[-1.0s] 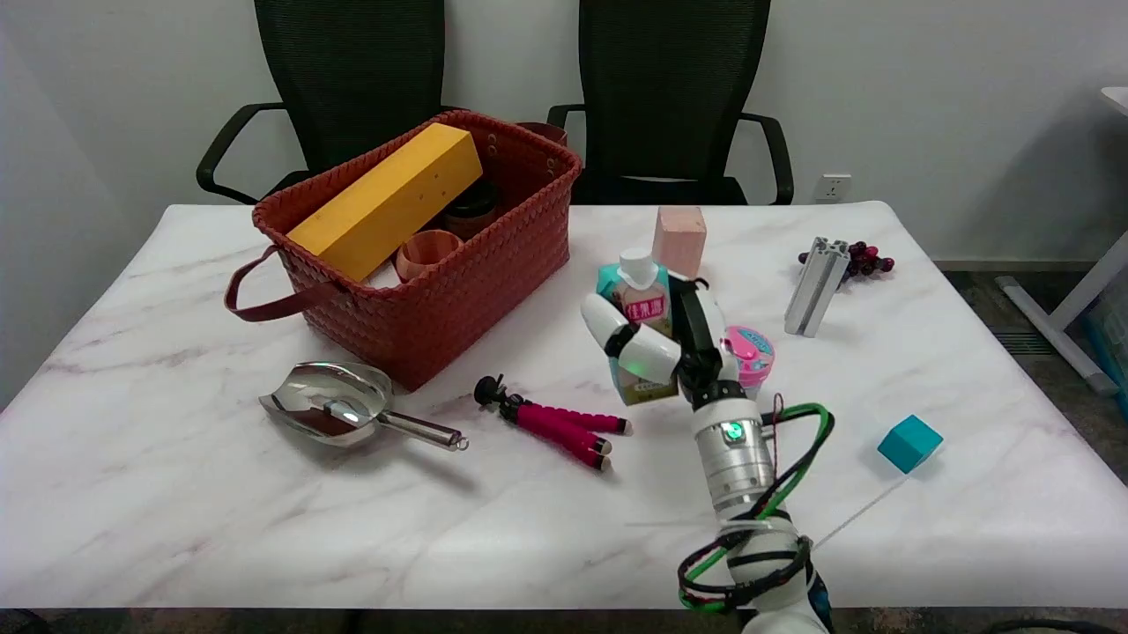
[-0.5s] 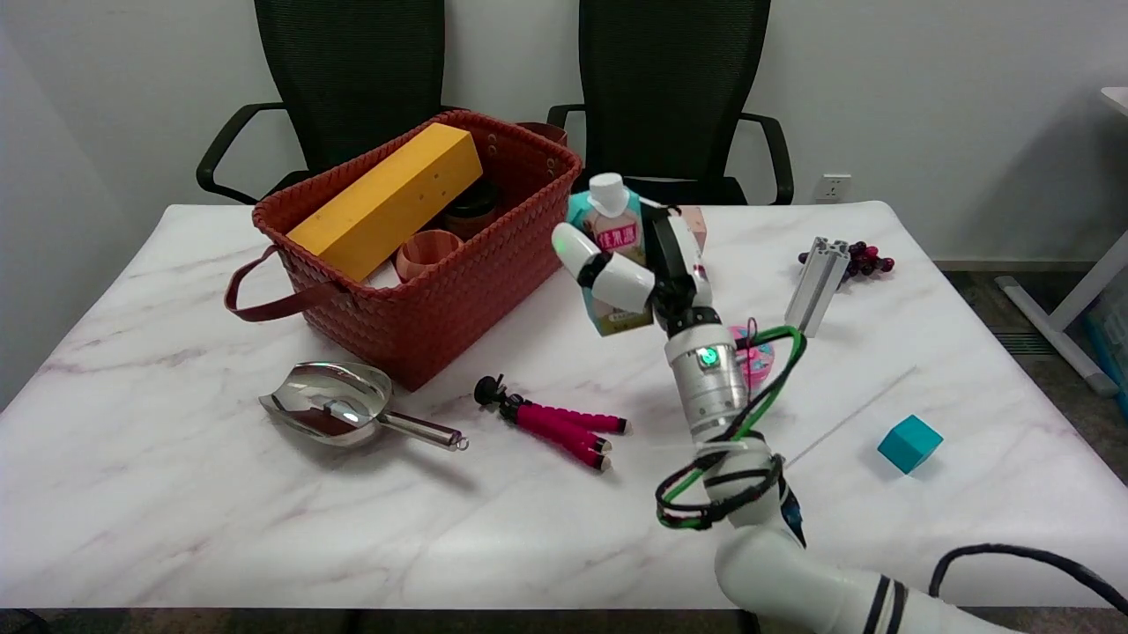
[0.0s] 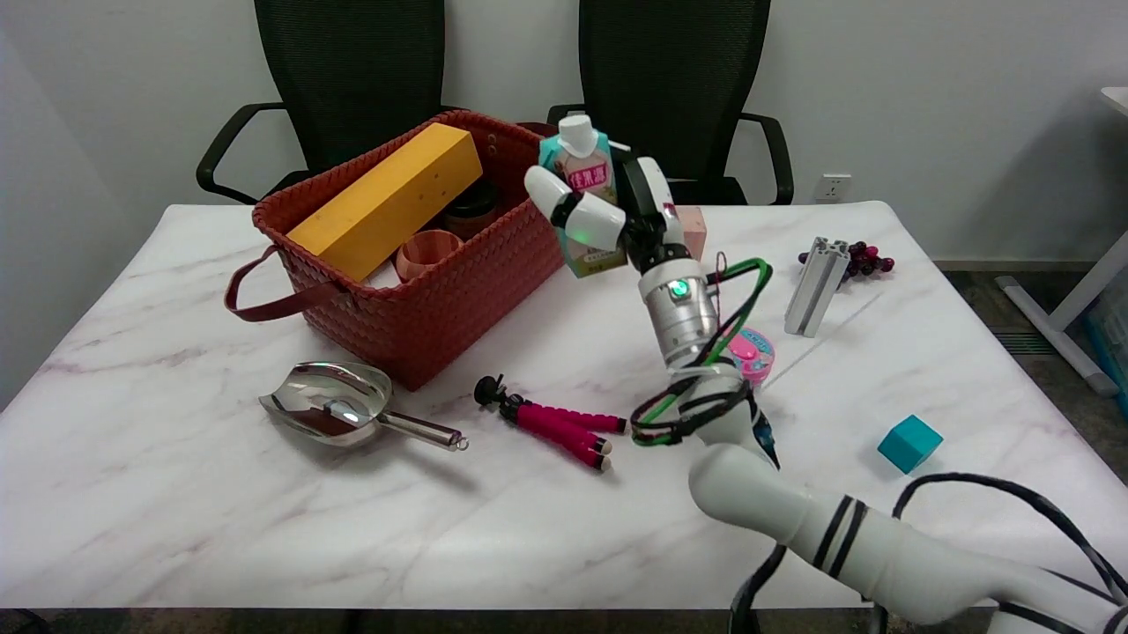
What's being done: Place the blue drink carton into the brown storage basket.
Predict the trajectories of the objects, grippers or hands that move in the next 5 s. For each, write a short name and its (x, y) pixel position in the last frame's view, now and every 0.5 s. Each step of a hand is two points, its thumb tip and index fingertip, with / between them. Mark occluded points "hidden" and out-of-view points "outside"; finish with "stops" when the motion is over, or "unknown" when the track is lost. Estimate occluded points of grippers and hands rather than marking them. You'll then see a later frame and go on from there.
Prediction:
blue drink carton: (585, 201) (550, 146) (503, 118) (460, 123) (444, 158) (442, 187) (448, 208) (457, 232) hidden hidden hidden
white robot hand: (532, 174)/(610, 155) (499, 120)/(569, 100) (450, 97)/(515, 74) (407, 110)/(464, 78) (391, 147)/(439, 107) (397, 178)/(435, 134) (402, 194)/(428, 134) (393, 180)/(463, 93) (438, 136)/(520, 60) (484, 92)/(577, 27) (532, 66)/(636, 3)

